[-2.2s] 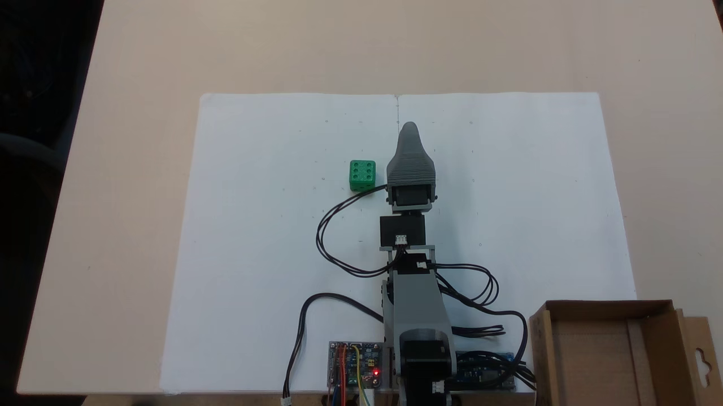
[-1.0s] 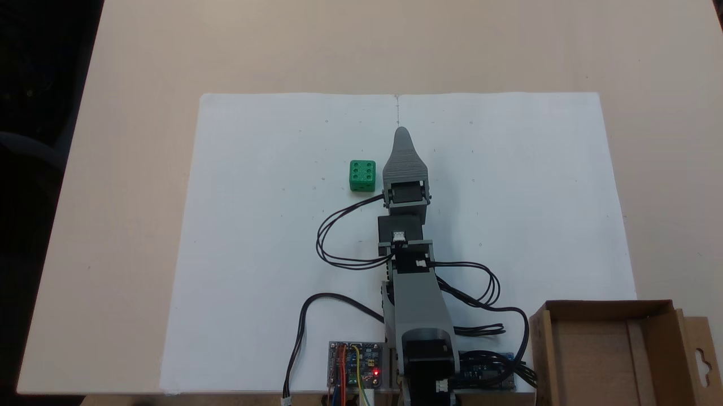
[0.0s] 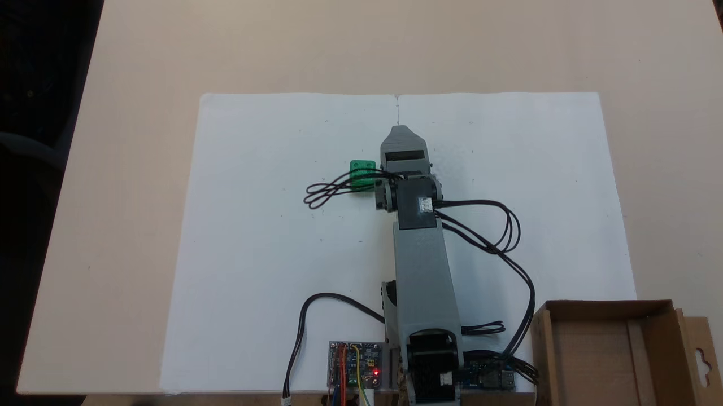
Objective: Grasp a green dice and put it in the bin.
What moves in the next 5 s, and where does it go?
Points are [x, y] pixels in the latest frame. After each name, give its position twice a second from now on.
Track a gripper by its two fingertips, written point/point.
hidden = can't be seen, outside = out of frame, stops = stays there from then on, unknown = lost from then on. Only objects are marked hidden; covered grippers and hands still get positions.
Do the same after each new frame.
gripper: [395, 132]/[396, 172] [380, 152]/[379, 189] [366, 152]/[363, 187] [365, 154]/[362, 186] [365, 157]/[360, 188] [363, 157]/[359, 188] [364, 161]/[359, 191] [363, 167]/[360, 192] [362, 176]/[360, 192] [405, 134]/[397, 151] [593, 126]/[573, 140]

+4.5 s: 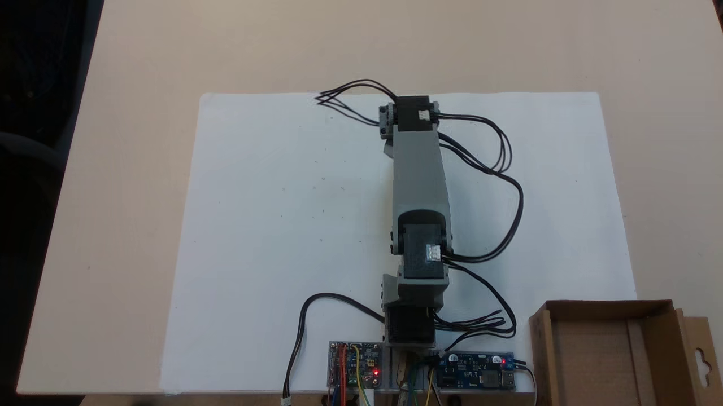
gripper: [411, 129]/[402, 147] [605, 138]/[585, 151] [656, 259]/[630, 266] [655, 332]/[629, 337] [672, 351]/[626, 358] [682, 302]/[636, 315] [625, 93]/[589, 126] [430, 22]/[422, 70] [410, 90]/[406, 129] [408, 141]/[404, 173] [409, 146]/[405, 173]

